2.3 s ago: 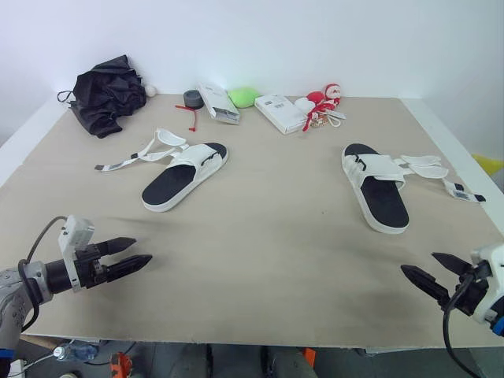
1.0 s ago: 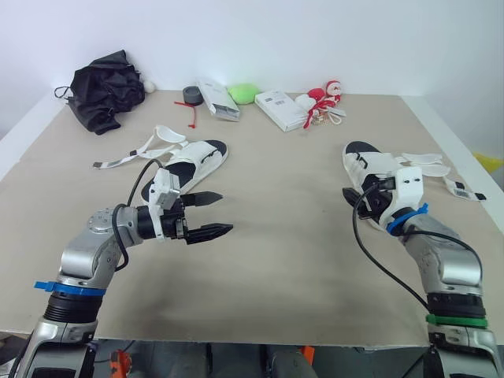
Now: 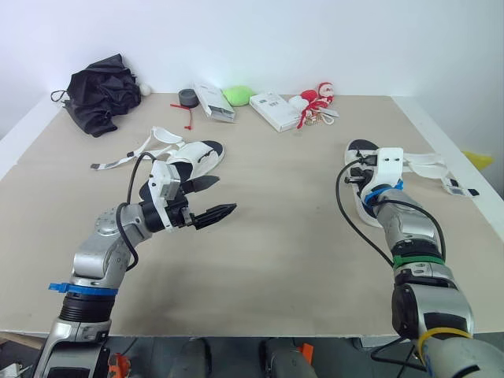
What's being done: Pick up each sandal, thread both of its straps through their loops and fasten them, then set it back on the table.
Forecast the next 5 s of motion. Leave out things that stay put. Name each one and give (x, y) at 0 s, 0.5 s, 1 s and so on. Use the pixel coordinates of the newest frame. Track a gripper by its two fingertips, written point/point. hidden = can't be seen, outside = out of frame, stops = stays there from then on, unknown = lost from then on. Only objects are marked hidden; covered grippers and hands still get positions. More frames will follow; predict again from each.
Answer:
white sandal with black insole: (378, 183) (328, 207) (283, 225) (264, 220) (276, 216) stops
left gripper: (220, 179)/(237, 206) (210, 172)/(226, 199) (203, 171)/(217, 200) (210, 189)/(218, 220) (217, 194)/(224, 222) (228, 201)/(231, 219) (232, 205)/(233, 209) (234, 213)/(236, 217) (233, 220)/(235, 224) stops
right gripper: (350, 169)/(373, 164) (308, 210)/(327, 196) (271, 243)/(286, 220) (260, 241)/(270, 216) (271, 237)/(282, 213) stops

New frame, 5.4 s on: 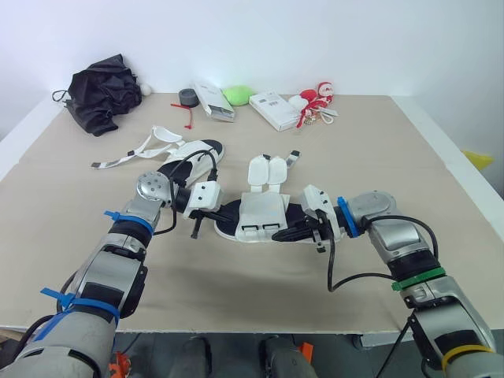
white sandal with black insole: (276, 217) (276, 218) (275, 219) (273, 219) (276, 220) (278, 220) (279, 220) (279, 220) (279, 220) (280, 220) (283, 225)
left gripper: (233, 217)/(233, 221) (235, 221)/(235, 225) (235, 225)/(235, 229) (234, 226)/(234, 229) (236, 226)/(236, 230) (237, 226)/(237, 230) stops
right gripper: (272, 238)/(283, 214) (271, 239)/(282, 215) (269, 240)/(281, 216) (281, 237)/(286, 218) (279, 204)/(283, 194) (277, 181)/(282, 176) (287, 178)/(290, 175) (272, 174)/(275, 173) (261, 161)/(264, 161) (266, 144)/(268, 146) (262, 163)/(265, 165)

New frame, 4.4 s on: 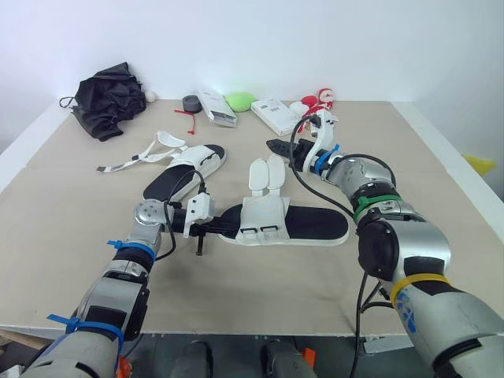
white sandal with black insole: (280, 220) (281, 220) (288, 241) (287, 247) (287, 241) (286, 233) stops
right gripper: (266, 143)/(269, 145) (265, 150)/(267, 152) (252, 218)/(255, 217) (261, 255)/(263, 233) (275, 263)/(266, 225) (271, 243)/(264, 209) (253, 222)/(253, 201) (244, 214)/(247, 209) (244, 212)/(247, 209) (244, 211)/(247, 209) (247, 216)/(249, 212)

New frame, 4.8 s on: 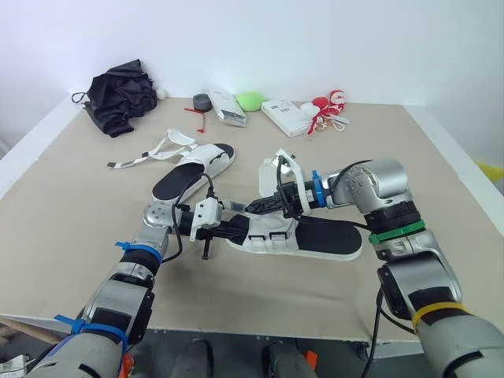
right gripper: (244, 210)/(247, 209) (252, 224)/(253, 216) (259, 237)/(259, 224) (273, 245)/(272, 211) (288, 264)/(280, 219) (303, 291)/(284, 247) (304, 301)/(293, 262) (303, 307)/(303, 275) (299, 306)/(307, 279) (291, 304)/(300, 285) (287, 296)/(292, 290)

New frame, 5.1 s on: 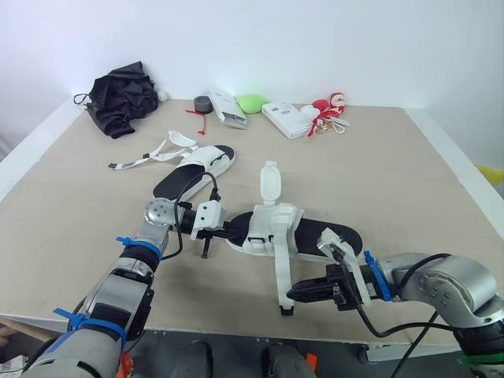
right gripper: (287, 295)/(291, 291) (282, 204)/(285, 206) (280, 217)/(283, 217) (283, 208)/(286, 209) (280, 224)/(283, 225) (280, 231)/(282, 233) (281, 222)/(284, 223) (280, 214)/(283, 215) (280, 223)/(282, 224) stops

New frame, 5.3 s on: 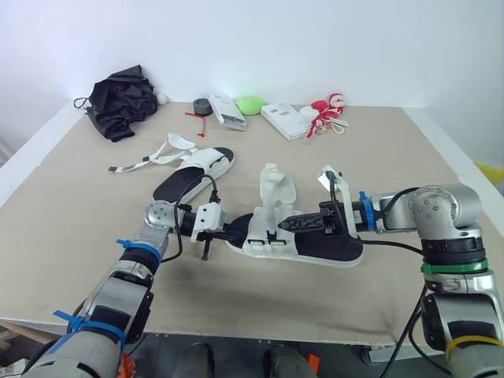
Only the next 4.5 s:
right gripper: (278, 225)/(280, 226) (271, 227)/(273, 229) (264, 230)/(266, 231) (255, 231)/(257, 233) (243, 230)/(245, 231) (261, 223)/(263, 225) (282, 222)/(285, 224) (277, 229)/(279, 231) (277, 233)/(280, 235) (277, 239)/(278, 238)

